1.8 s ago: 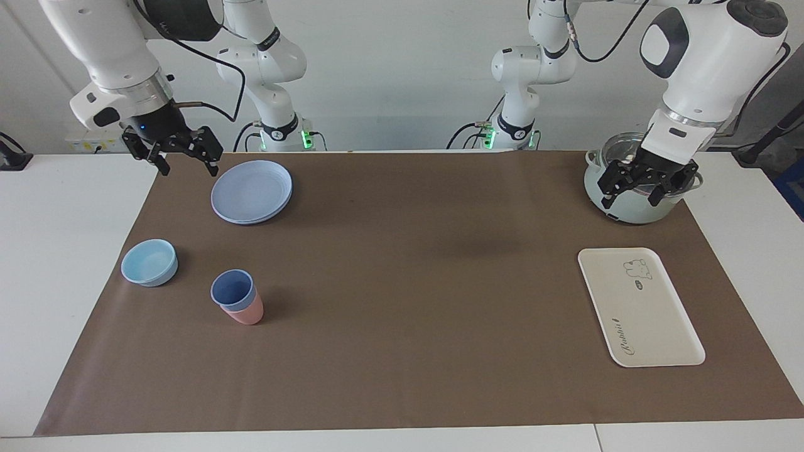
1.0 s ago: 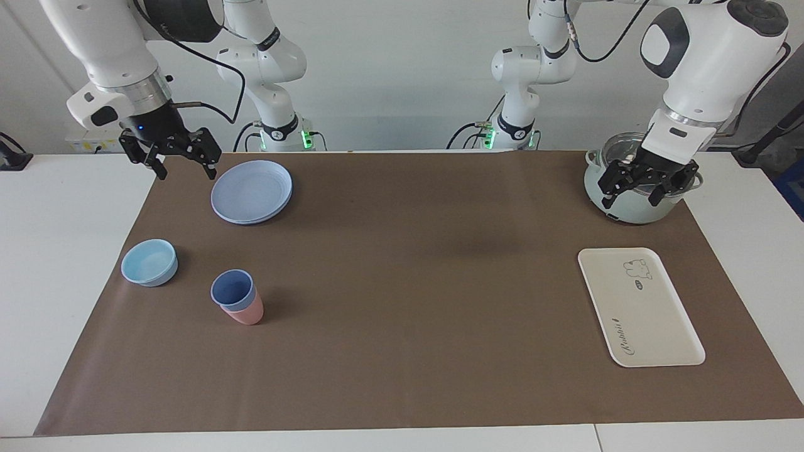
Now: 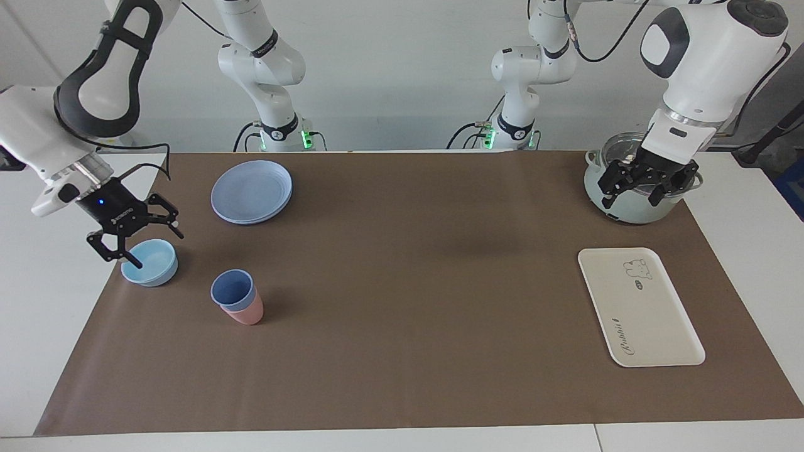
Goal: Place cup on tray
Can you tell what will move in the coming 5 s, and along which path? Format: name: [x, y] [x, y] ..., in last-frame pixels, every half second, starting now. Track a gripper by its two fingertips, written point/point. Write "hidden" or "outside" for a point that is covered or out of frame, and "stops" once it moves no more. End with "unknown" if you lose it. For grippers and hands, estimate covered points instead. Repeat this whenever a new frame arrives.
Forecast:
blue cup: [236, 294] [236, 294] [237, 296] [236, 298] [240, 296] [244, 294] [245, 295] [240, 297] [236, 291] [266, 277] [313, 264]
pink cup: [241, 303] [241, 303] [242, 304] [243, 304] [247, 303] [249, 303] [251, 303] [247, 304] [242, 297] [268, 278] [310, 262]
robot's left gripper: [608, 205]/[652, 202] [608, 205]/[652, 202] [608, 205]/[652, 202] [608, 205]/[652, 202] [608, 205]/[652, 202] [608, 205]/[652, 202] [608, 205]/[652, 202] [609, 205]/[653, 202] [586, 212]/[619, 214] [513, 254]/[533, 253] [436, 258]/[457, 258]
robot's right gripper: [143, 267]/[182, 240] [188, 300]/[217, 268] [208, 315]/[234, 282] [225, 320]/[250, 287] [230, 319]/[254, 286] [238, 319]/[262, 286] [247, 319]/[268, 288] [243, 324]/[265, 296] [232, 316]/[260, 288] [255, 298]/[289, 275] [299, 278]/[335, 262]

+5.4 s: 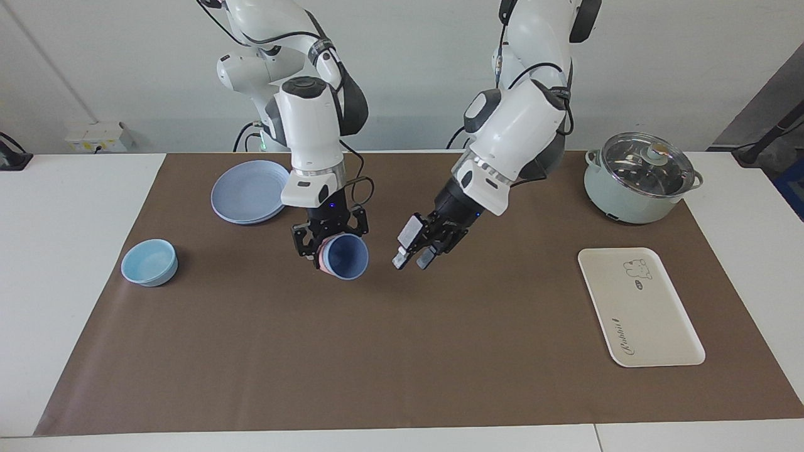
blue cup: [343, 256] [357, 249] [359, 249] [360, 249] [373, 252] [515, 289] [631, 291] [669, 285] [657, 298] stops
pink cup: [337, 255] [348, 249] [346, 249] [344, 249] [345, 250] [343, 257] [300, 275] [249, 290] [231, 303] [226, 308] [232, 311]
robot's left gripper: [398, 265]/[420, 266] [378, 271]/[400, 269] [362, 251]/[381, 250] [372, 251]/[374, 251] [385, 255]/[387, 255] [539, 288]/[541, 288] [660, 291]/[662, 291] [692, 283]/[694, 283] [674, 293]/[690, 291] [667, 276]/[702, 275] [623, 244]/[665, 240]
robot's right gripper: [319, 267]/[353, 255] [332, 258]/[365, 248] [331, 259]/[364, 249] [329, 260]/[362, 250] [330, 262]/[363, 252] [328, 264]/[361, 254] [285, 287]/[322, 273] [227, 306]/[262, 283] [232, 324]/[262, 298] [217, 328]/[244, 300] [227, 330]/[252, 303]

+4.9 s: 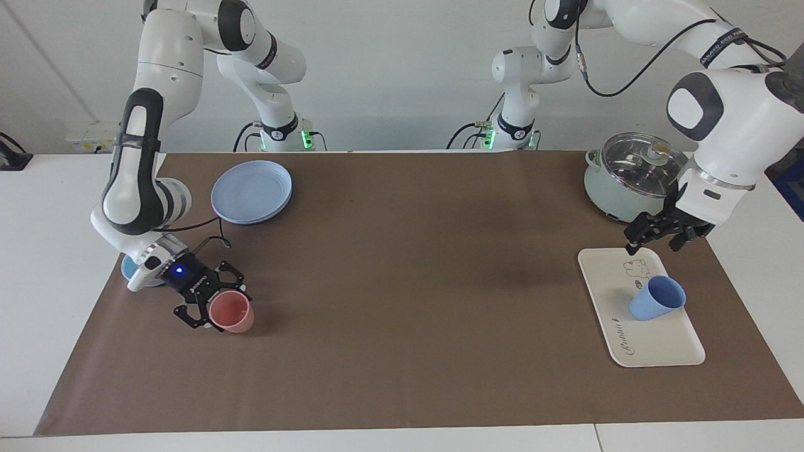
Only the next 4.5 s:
robot's left gripper: [634, 252]/[674, 248] [618, 200]/[660, 196] [610, 181]/[651, 176] [616, 180]/[658, 175] [619, 185]/[661, 180] [618, 184]/[661, 179] [609, 183]/[650, 180] stops
robot's right gripper: [226, 331]/[251, 303] [229, 328]/[253, 301] [216, 323]/[246, 291] [195, 303]/[231, 273] [208, 280]/[251, 258] [190, 222]/[236, 217] [147, 173]/[191, 175] stops

